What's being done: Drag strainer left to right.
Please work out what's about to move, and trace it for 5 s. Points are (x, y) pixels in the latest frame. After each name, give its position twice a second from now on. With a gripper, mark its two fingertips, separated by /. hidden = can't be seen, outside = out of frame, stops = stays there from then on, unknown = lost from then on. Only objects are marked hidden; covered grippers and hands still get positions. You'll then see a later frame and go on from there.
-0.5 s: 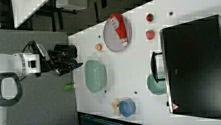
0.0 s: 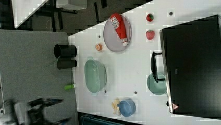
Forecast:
green oval strainer: (95, 76) (95, 76) (95, 76) (95, 76) (95, 76) (95, 76) (98, 76) (100, 76) (106, 77) (113, 76) (120, 74)
black robot gripper: (63, 100)/(71, 118) (68, 93)/(75, 108) (73, 86)/(78, 98) (80, 80)/(84, 91) (89, 76)/(92, 87) (98, 72)/(100, 84) (100, 70)/(102, 83) (102, 68)/(104, 82) (110, 70)/(111, 85) (118, 68)/(119, 84) (127, 66)/(127, 83)

